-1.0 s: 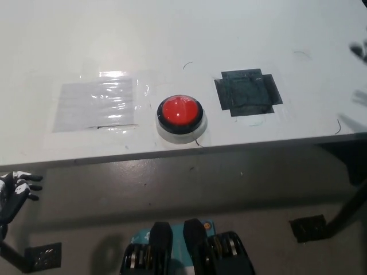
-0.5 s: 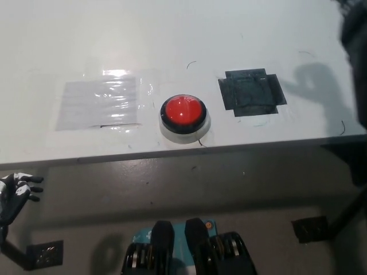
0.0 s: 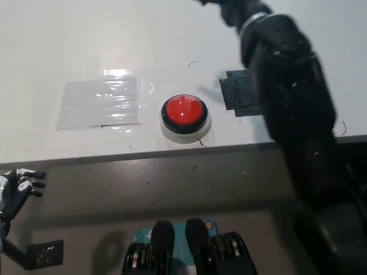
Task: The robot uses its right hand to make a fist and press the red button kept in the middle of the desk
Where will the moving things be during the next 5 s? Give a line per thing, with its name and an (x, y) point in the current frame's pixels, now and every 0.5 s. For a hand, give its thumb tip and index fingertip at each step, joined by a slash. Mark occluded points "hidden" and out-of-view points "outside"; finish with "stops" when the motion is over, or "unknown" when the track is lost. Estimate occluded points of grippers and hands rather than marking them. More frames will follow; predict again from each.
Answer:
left robot hand: (45, 185)/(45, 175) (48, 178)/(48, 167) (47, 174)/(48, 164) (46, 170)/(47, 159) (46, 168)/(47, 157) (45, 171)/(46, 160) (43, 177)/(45, 166) (41, 180)/(43, 169) (40, 179)/(41, 167) stops
right robot hand: outside (153, 41)/(170, 31) (161, 82)/(176, 75) (164, 94)/(175, 86) (165, 93)/(176, 85) (160, 41)/(171, 44) outside (347, 30)/(361, 26) (361, 52)/(366, 47) outside outside

